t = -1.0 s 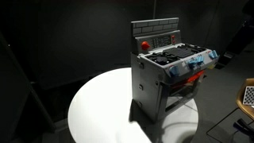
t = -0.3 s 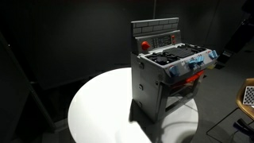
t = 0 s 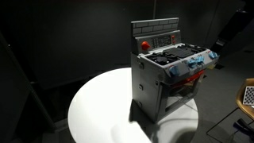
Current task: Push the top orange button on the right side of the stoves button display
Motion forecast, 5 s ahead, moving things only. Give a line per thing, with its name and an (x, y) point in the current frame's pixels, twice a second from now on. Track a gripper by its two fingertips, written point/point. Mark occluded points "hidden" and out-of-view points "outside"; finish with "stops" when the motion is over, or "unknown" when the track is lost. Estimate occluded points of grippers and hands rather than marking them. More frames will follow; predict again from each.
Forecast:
robot gripper: (212, 52)/(223, 48) (198, 35)/(213, 29) (188, 28)/(205, 23) (185, 30)/(202, 26) (182, 33)/(198, 29) (179, 35)/(195, 32) (176, 37)/(192, 34) (175, 37)/(191, 35) (174, 38)/(190, 35) (174, 38)/(189, 36) (175, 38)/(192, 35)

